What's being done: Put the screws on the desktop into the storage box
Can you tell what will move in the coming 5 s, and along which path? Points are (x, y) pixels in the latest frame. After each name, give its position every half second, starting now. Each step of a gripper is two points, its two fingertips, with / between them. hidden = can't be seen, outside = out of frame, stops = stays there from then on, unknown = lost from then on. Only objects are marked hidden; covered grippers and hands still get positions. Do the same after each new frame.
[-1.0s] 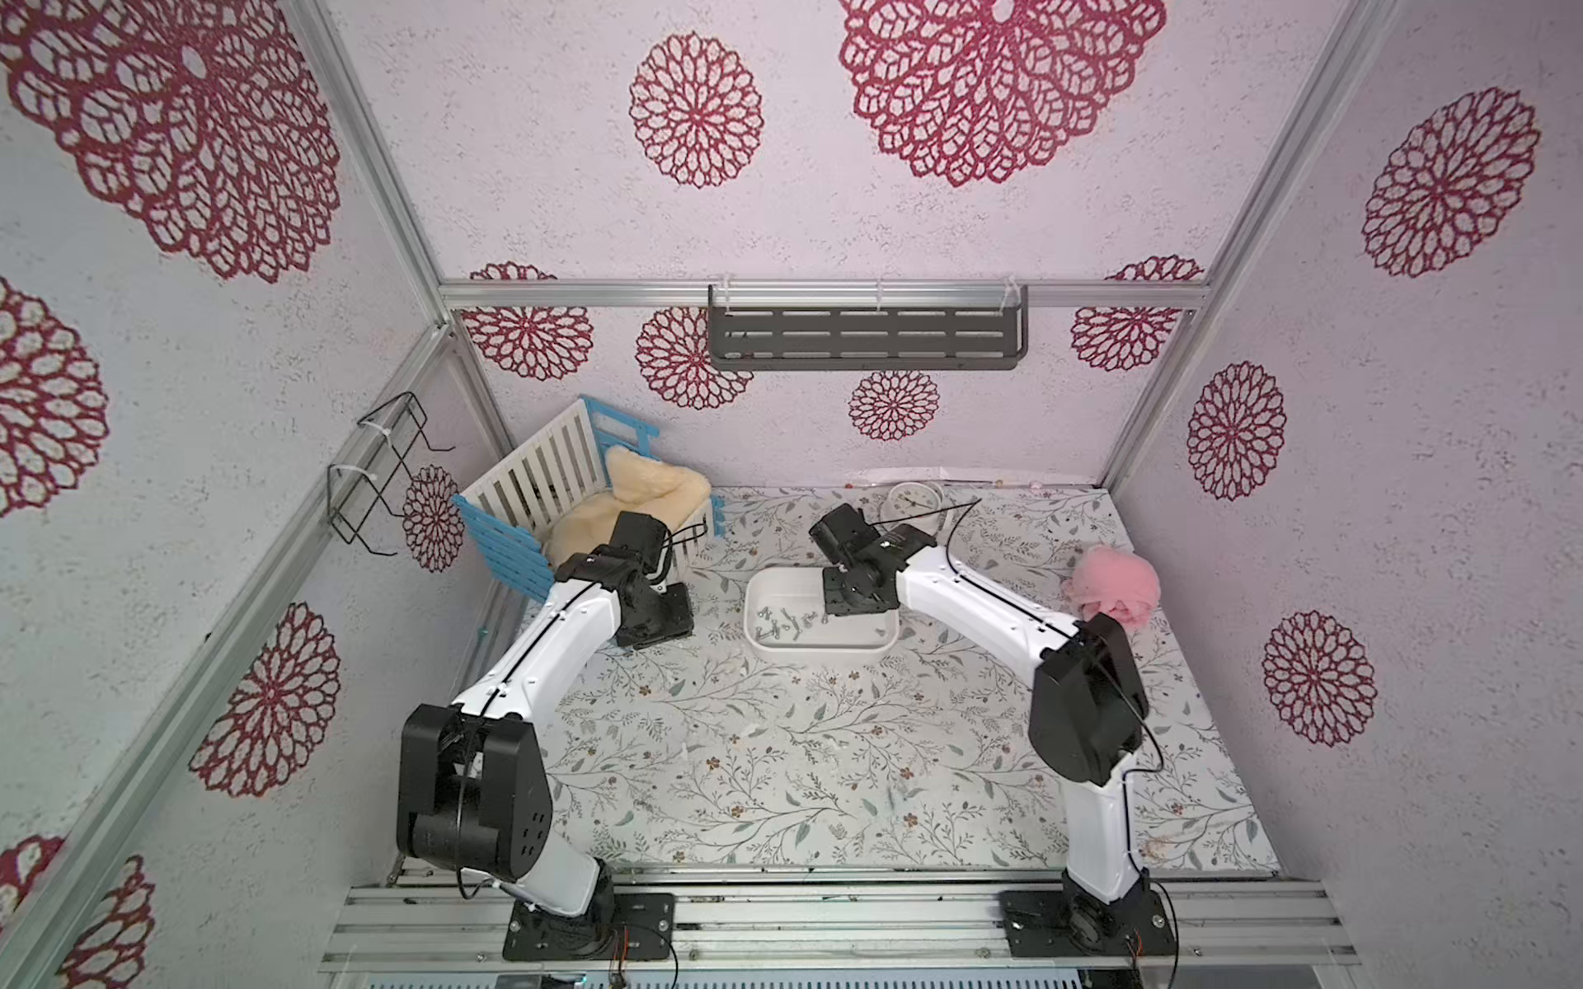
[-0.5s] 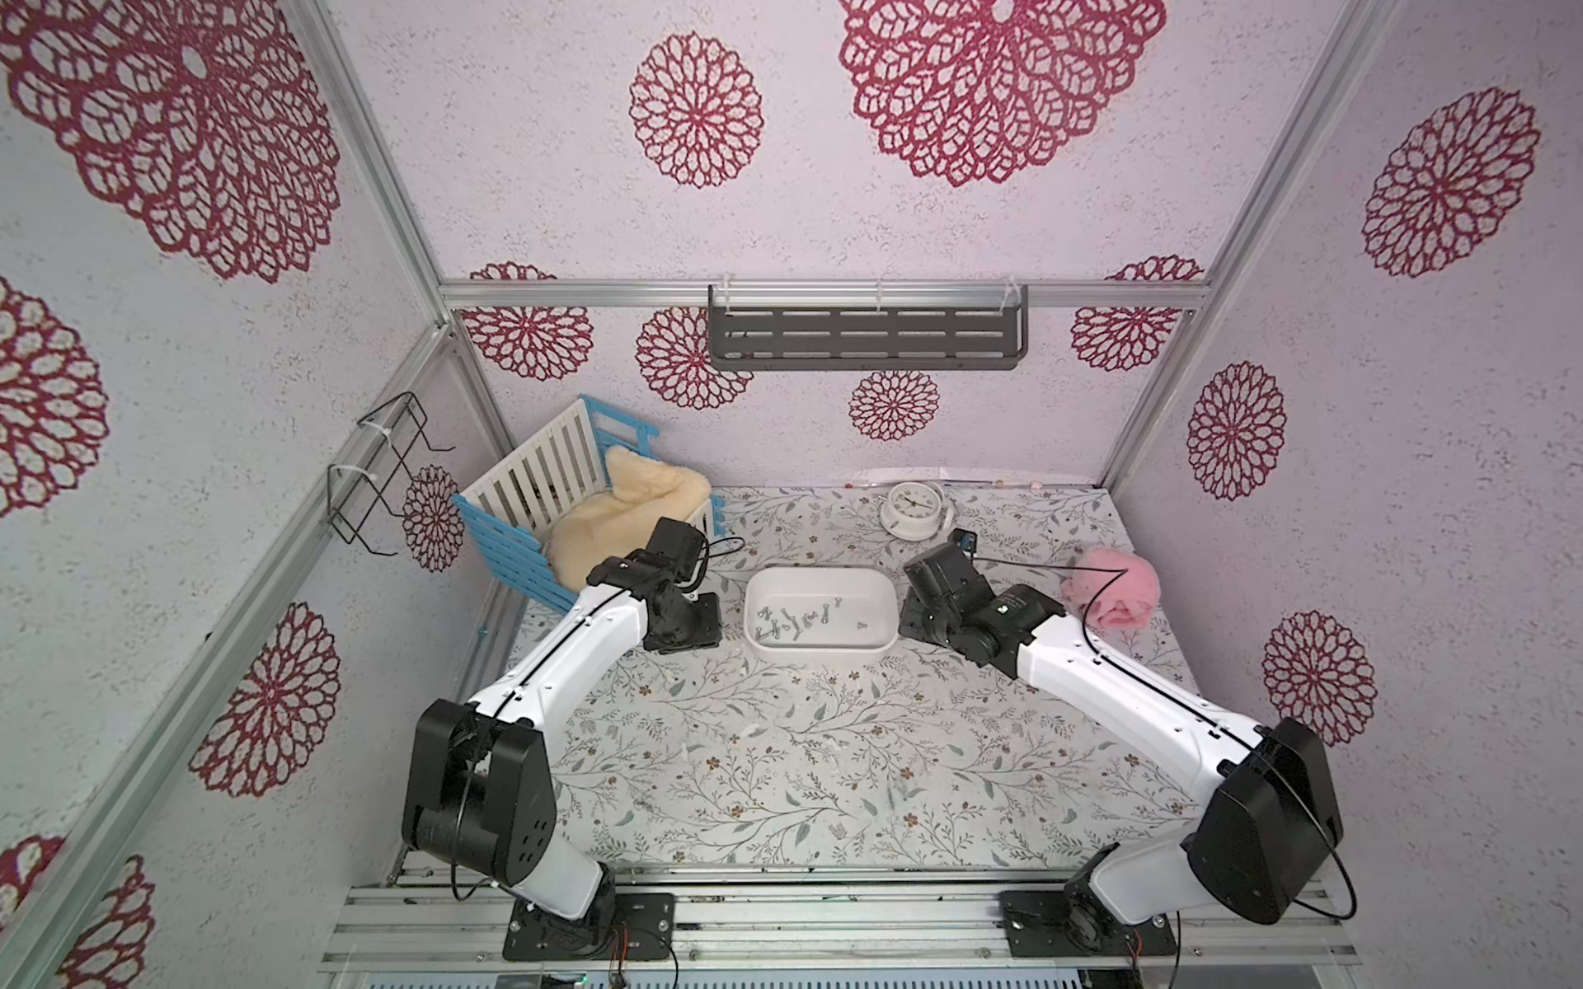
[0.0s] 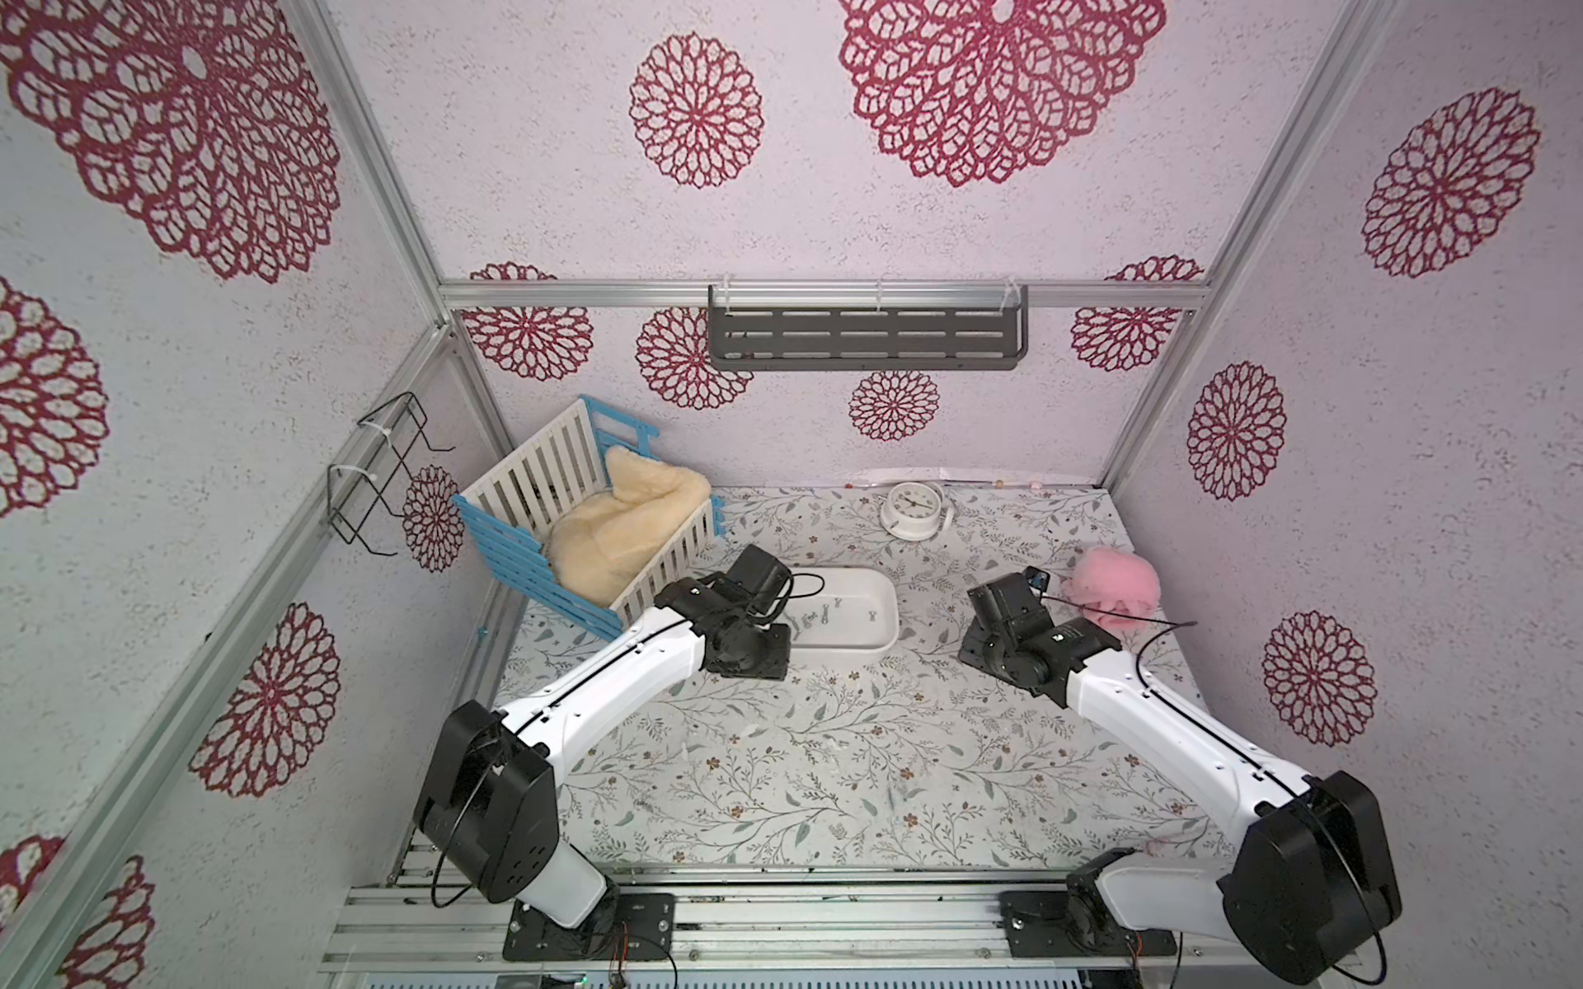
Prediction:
robot's left gripper: (757, 663)/(784, 665) (804, 692)/(832, 696) (822, 722)/(851, 727) (827, 738)/(856, 745) (827, 746)/(854, 754) (829, 747)/(856, 755) (835, 748)/(858, 756) (841, 744)/(858, 750) (843, 744)/(857, 749) (844, 744)/(855, 748) (829, 707)/(840, 711)

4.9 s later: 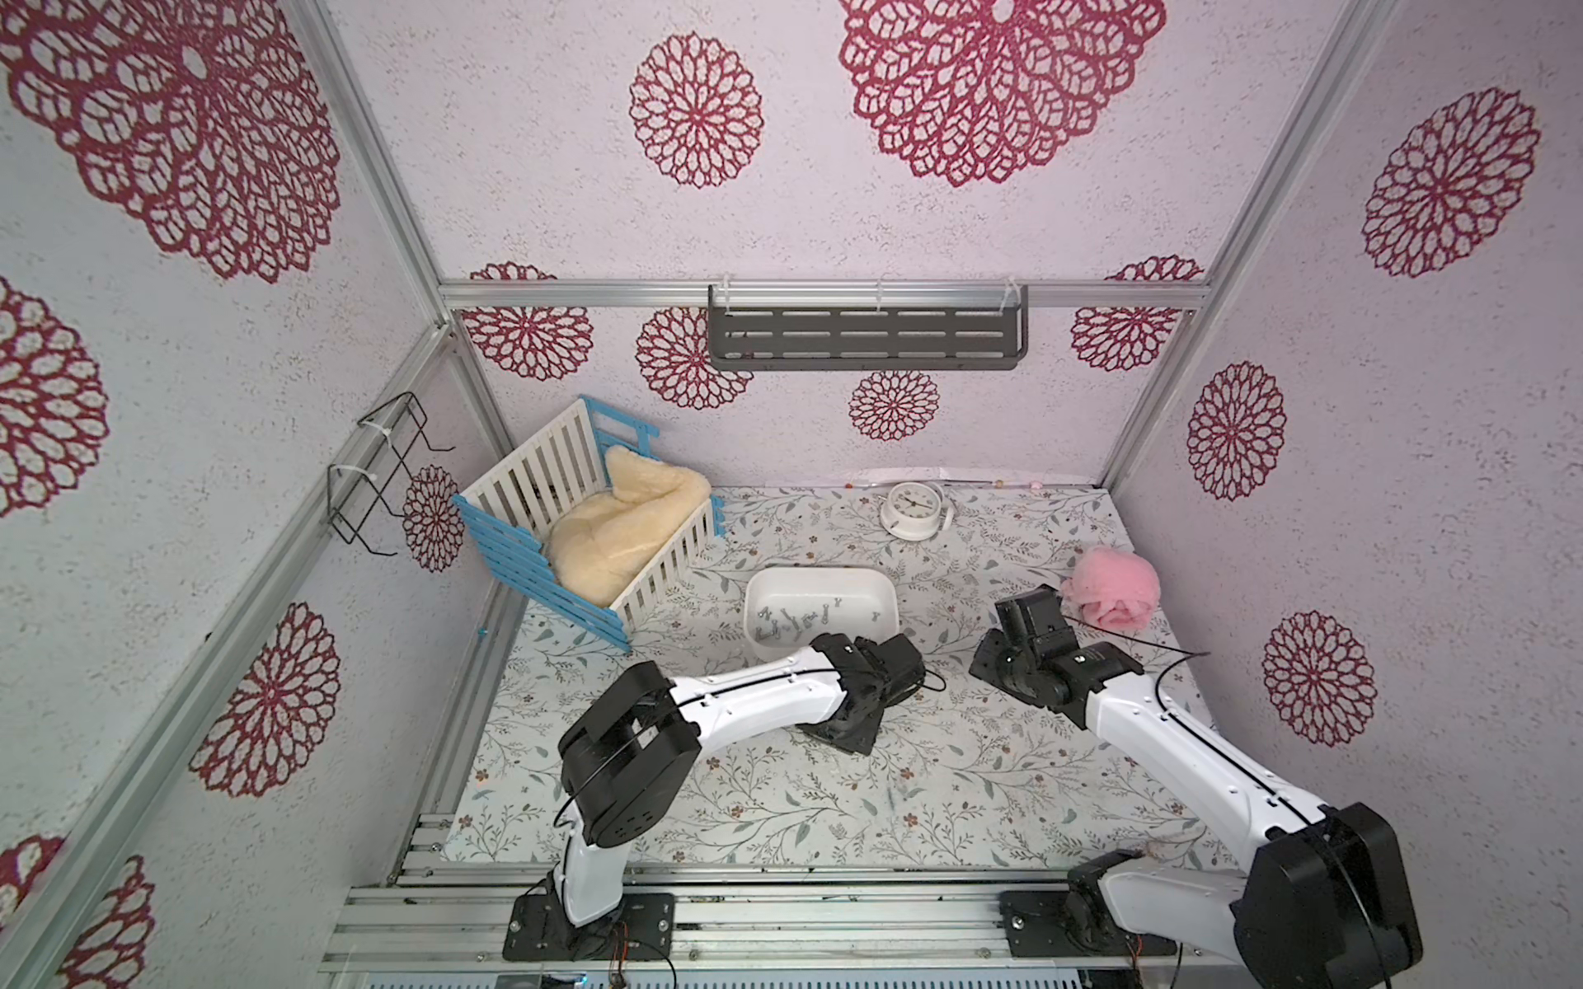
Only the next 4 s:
robot's left gripper: (828, 730)/(840, 734) (779, 595)/(792, 597) (764, 616)/(780, 619) (666, 559)/(723, 557) (538, 599)/(603, 571) (508, 630)/(567, 596) (506, 636)/(564, 604) (529, 632)/(588, 609) (529, 630)/(588, 607)
robot's right gripper: (978, 655)/(1003, 669) (976, 657)/(1002, 671) (970, 661)/(996, 674) (982, 627)/(1019, 640) (991, 614)/(1048, 619) (1023, 635)/(1089, 646) (1012, 612)/(1075, 619) stops

